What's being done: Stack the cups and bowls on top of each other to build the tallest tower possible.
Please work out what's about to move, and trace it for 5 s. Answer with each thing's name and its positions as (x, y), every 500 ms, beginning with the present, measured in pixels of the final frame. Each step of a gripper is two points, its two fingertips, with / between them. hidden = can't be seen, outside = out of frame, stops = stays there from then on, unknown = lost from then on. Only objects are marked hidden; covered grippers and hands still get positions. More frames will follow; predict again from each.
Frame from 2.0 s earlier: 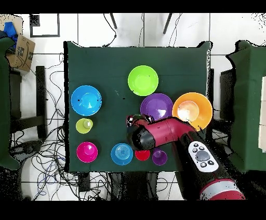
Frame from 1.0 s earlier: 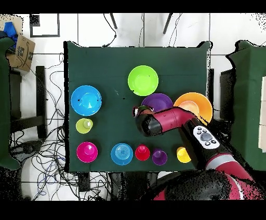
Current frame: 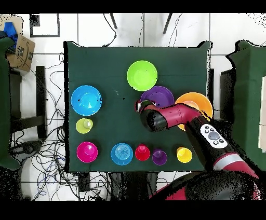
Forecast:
purple bowl: (157, 103) (158, 100) (157, 99) (156, 99) (157, 99) (159, 101) (160, 104) (155, 105) (144, 97) (131, 78) (128, 66)
green bowl: (142, 76) (142, 74) (141, 73) (140, 72) (140, 72) stops
gripper: (139, 100)/(145, 99) (140, 98)/(146, 97) (139, 97)/(144, 97) (138, 97)/(141, 97) (140, 99)/(141, 99) (146, 102)/(146, 102) (146, 105)/(146, 105) (142, 106)/(142, 106) (128, 94)/(128, 94) (110, 70)/(110, 70) (110, 57)/(110, 57)

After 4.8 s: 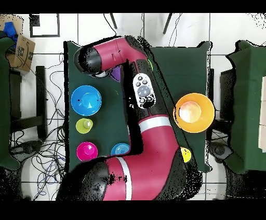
purple bowl: (126, 67) (130, 64) (132, 62) (134, 61) (139, 62) (145, 64) (147, 69) (146, 78) (143, 85) (139, 87) (137, 88)
green bowl: (139, 70) hidden hidden (134, 72) (134, 73) (134, 74) (134, 74) (133, 78) hidden hidden hidden
gripper: (108, 60)/(108, 60) (114, 54)/(114, 54) (117, 51)/(117, 51) (117, 50)/(117, 50) (120, 51)/(120, 51) (128, 59)/(128, 59) (130, 69)/(130, 69) (128, 78)/(128, 78) (126, 85)/(126, 85) (123, 87)/(123, 87) (121, 88)/(121, 88)

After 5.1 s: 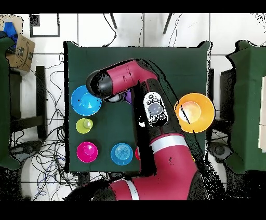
purple bowl: (137, 88) (136, 87) (137, 79) (134, 75) (131, 75) (131, 75) (129, 79) stops
gripper: (122, 88)/(122, 88) (121, 87)/(121, 87) (121, 77)/(121, 77) (118, 72)/(118, 72) (114, 73)/(114, 73) (114, 74)/(114, 74) (117, 76)/(120, 76) (116, 75)/(125, 74) (116, 77)/(124, 76) (114, 75)/(123, 74) (111, 65)/(120, 64)

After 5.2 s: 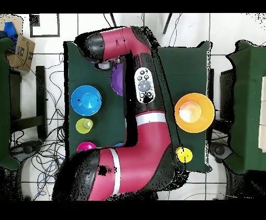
gripper: (110, 61)/(118, 61) (106, 58)/(114, 58) (110, 54)/(118, 54) (126, 51)/(134, 52) (133, 47)/(141, 49) (130, 48)/(138, 50) (124, 50)/(132, 51) (121, 54)/(129, 55) (116, 61)/(124, 62) stops

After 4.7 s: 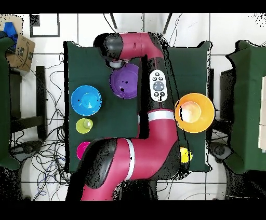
gripper: (116, 61)/(124, 61) (117, 61)/(125, 61) (118, 63)/(126, 63) (116, 64)/(125, 64) (116, 66)/(124, 65) (116, 66)/(124, 66) (119, 67)/(127, 67) (122, 68)/(130, 68) (123, 67)/(131, 67) (123, 57)/(132, 56) (123, 34)/(133, 34)

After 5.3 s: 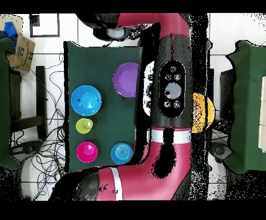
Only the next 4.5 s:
gripper: (122, 25)/(133, 25) (108, 28)/(119, 28) (99, 45)/(109, 44) (105, 70)/(114, 69) (113, 82)/(122, 81) (114, 93)/(123, 92) (114, 98)/(122, 98) (111, 95)/(121, 96) (98, 89)/(108, 90) (92, 88)/(101, 89)

